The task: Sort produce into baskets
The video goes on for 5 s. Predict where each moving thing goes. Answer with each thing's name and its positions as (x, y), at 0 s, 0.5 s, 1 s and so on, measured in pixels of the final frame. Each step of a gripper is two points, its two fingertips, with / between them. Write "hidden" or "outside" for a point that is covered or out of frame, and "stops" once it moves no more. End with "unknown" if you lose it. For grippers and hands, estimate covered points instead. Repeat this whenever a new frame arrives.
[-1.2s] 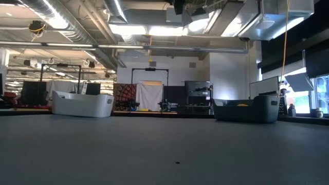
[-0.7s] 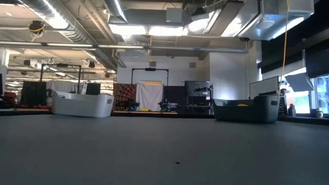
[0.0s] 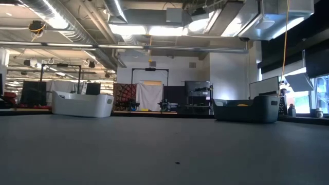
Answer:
robot's left gripper: outside outside outside outside (124, 4)/outside (126, 8)/(126, 8) (115, 18)/(115, 18) (107, 32)/(106, 31) (114, 21)/(113, 20) (106, 35)/(106, 34) (92, 46)/(91, 45)
robot's right gripper: outside outside outside outside outside (239, 63)/(239, 64) (207, 63)/(207, 63) (225, 50)/(225, 50) (253, 52)/(253, 52) (257, 60)/(257, 60) (256, 63)/(256, 63)

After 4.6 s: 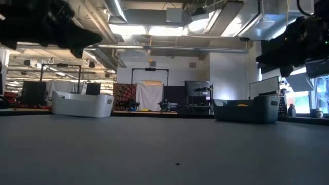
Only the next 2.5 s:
robot's left gripper: (102, 37)/(102, 36) (89, 49)/(89, 48) stops

